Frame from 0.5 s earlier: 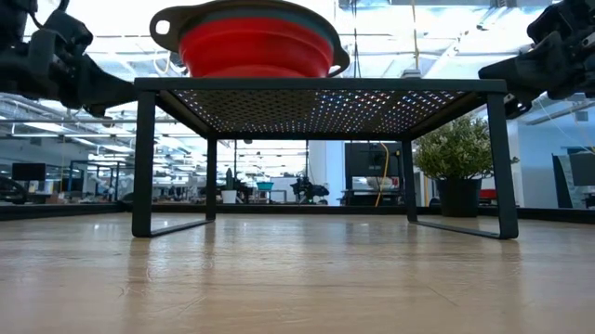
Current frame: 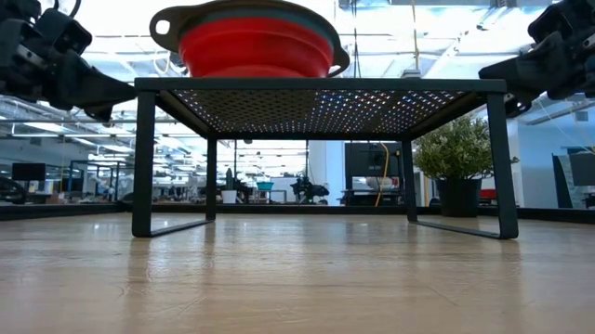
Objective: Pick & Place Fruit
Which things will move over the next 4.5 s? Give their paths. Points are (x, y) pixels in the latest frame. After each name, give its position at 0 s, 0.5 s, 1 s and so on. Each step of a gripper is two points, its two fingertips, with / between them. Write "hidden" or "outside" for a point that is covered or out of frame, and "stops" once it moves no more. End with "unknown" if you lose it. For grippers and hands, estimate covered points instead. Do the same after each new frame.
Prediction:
right gripper: (479, 72)/(478, 76) (478, 73)/(477, 77) (477, 73)/(476, 78) (471, 76)/(470, 81) (462, 82)/(459, 86) (456, 85)/(453, 90) stops

